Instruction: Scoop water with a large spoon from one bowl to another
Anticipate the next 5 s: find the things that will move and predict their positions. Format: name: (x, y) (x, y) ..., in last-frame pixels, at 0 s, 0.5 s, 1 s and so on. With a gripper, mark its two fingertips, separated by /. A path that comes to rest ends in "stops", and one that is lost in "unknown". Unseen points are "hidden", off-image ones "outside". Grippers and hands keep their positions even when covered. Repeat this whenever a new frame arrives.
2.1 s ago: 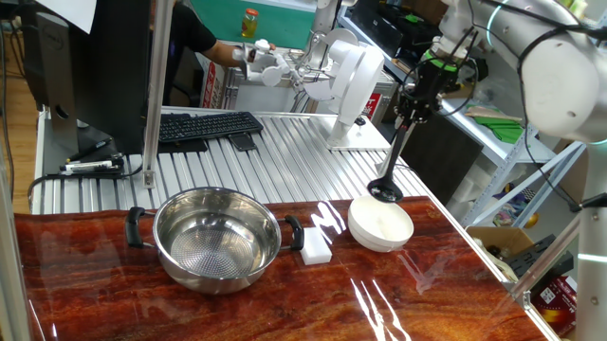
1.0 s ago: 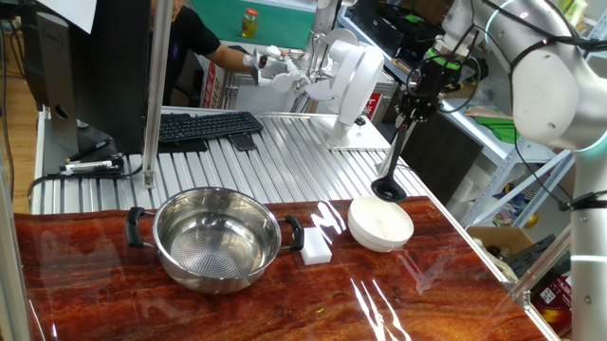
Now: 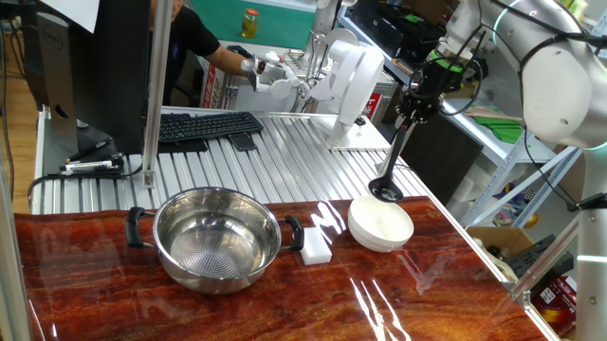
black ladle: (391, 169) (392, 169) (393, 167) (394, 164) (395, 164) (397, 164) (398, 164) (401, 164) stops

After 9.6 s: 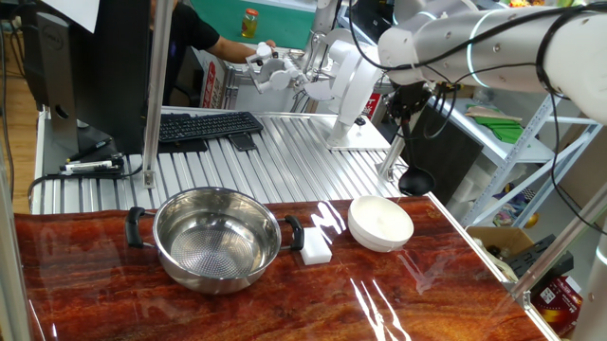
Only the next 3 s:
black ladle: (413, 165) (412, 165) (413, 165) (411, 165) (399, 164) (387, 162) (379, 156)
gripper: (400, 122)/(406, 120) (398, 122)/(405, 120) (398, 122)/(405, 120) (398, 122)/(405, 120) (393, 122)/(400, 122) (387, 119)/(394, 120) (380, 114)/(387, 115)

